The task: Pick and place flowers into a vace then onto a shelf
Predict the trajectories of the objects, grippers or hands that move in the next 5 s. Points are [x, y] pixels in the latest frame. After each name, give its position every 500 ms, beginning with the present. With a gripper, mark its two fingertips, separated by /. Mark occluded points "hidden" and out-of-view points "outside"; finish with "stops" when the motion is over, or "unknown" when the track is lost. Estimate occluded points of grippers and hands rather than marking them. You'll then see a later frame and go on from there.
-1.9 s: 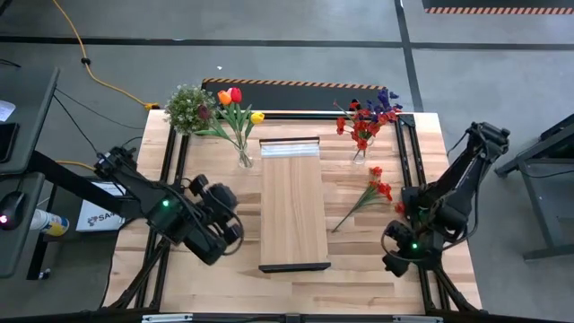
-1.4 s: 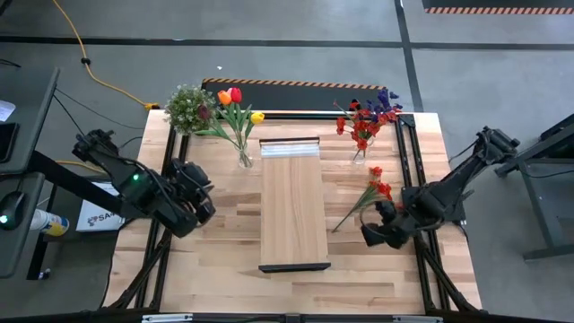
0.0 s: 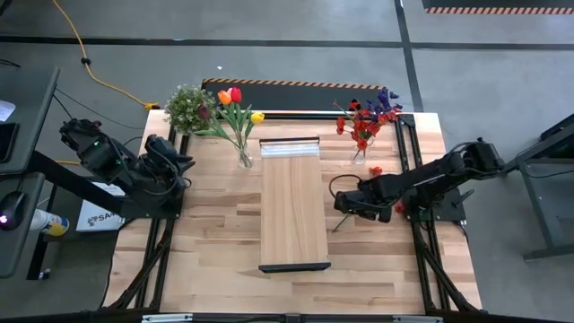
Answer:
red flower stem: [370, 195] [370, 195] [370, 195] [370, 196] [370, 196] [367, 197] [364, 197] [360, 205] [355, 199] [346, 179] [381, 144]
robot's right gripper: [349, 213]/[358, 215] [350, 205]/[359, 208] [350, 210]/[359, 212] [350, 211]/[359, 213] [350, 211]/[359, 213] [352, 212]/[357, 213] [358, 217]/[359, 217] [367, 231]/[367, 231] [357, 223]/[357, 223] [344, 208]/[344, 208] [354, 169]/[354, 169]

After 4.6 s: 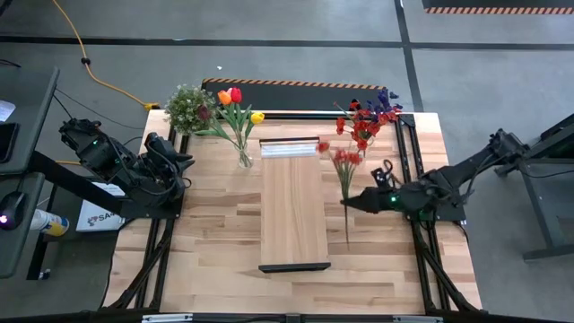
red flower stem: [344, 177] [386, 139] [428, 100] [432, 99] [429, 103] [423, 108] [417, 112] [411, 115] [406, 116] [402, 117] [398, 117]
robot's right gripper: [343, 204]/[343, 204] [359, 164]/[359, 164] [399, 131]/[399, 131] [405, 124]/[405, 124] [401, 128]/[401, 128] [395, 131]/[395, 131] [393, 131]/[393, 131] [394, 128]/[394, 128] [389, 125]/[389, 125] [386, 125]/[386, 125] [381, 126]/[381, 126]

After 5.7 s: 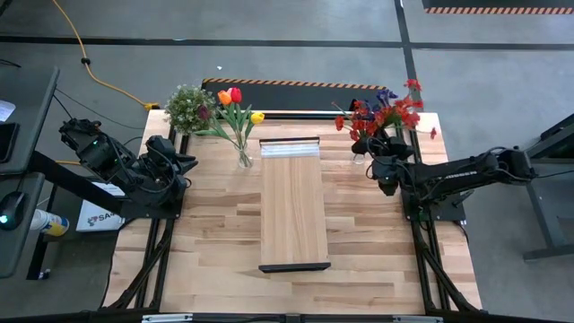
red flower stem: [392, 119] [385, 123] [378, 128] [371, 132] [369, 136] [371, 137] [372, 138] [374, 138] [375, 139] [373, 143] [371, 144]
robot's right gripper: [376, 126]/[379, 127] [371, 126]/[377, 126] [371, 123]/[380, 122] [364, 131]/[372, 128] [358, 139]/[367, 134] [361, 144]/[370, 137] [367, 144]/[376, 137] [370, 146]/[378, 139] [379, 142]/[386, 136] [399, 131]/[404, 123] [433, 121]/[434, 110]

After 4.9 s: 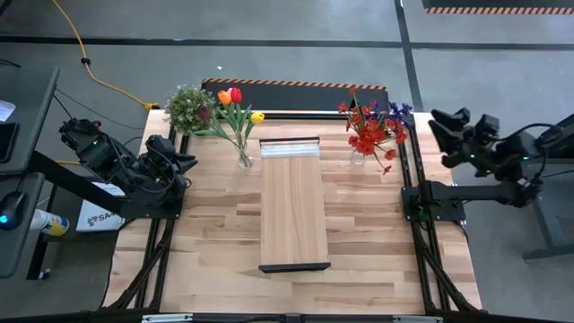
robot's left gripper: [196, 158]/[198, 162] [200, 160]/[202, 164] [211, 175]/[213, 179] [222, 191]/[224, 196] [219, 201]/[222, 205] [227, 199]/[231, 201] [222, 181]/[225, 183] [217, 168]/[225, 170] [218, 165]/[233, 169] [221, 162]/[235, 167] [229, 165]/[242, 171]
robot's right gripper: [428, 121]/[429, 111] [454, 124]/[453, 109] [471, 125]/[468, 109] [478, 125]/[473, 109] [483, 125]/[477, 109] [464, 134]/[460, 117] [445, 137]/[444, 122] [445, 133]/[444, 118] stops

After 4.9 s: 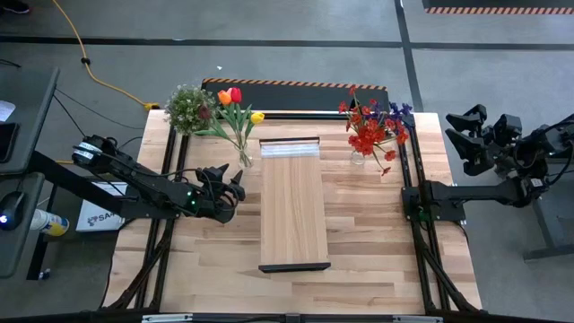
robot's left gripper: [229, 165]/[242, 171] [227, 165]/[240, 171] [222, 161]/[236, 168] [225, 157]/[239, 163] [235, 150]/[248, 158] [237, 144]/[249, 153] [244, 144]/[255, 153] [241, 143]/[253, 151] stops

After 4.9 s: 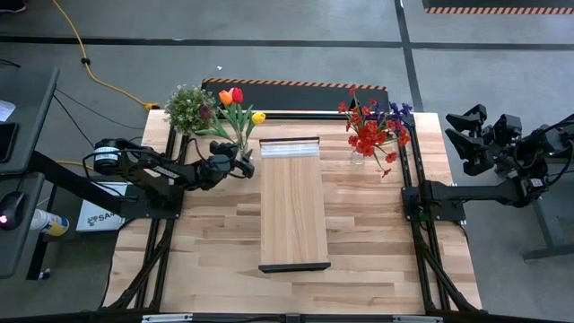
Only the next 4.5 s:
glass vase with tulips: [236, 129] [234, 127] [225, 118] [215, 101] [220, 101] [233, 109] [253, 117] [268, 120] [276, 122] [285, 125]
robot's left gripper: [241, 143]/[252, 151] [242, 143]/[250, 148] [240, 134]/[249, 138] [232, 117]/[242, 123] [240, 109]/[248, 115] [258, 130]/[265, 137] [276, 140]/[282, 148] [291, 143]/[298, 153] stops

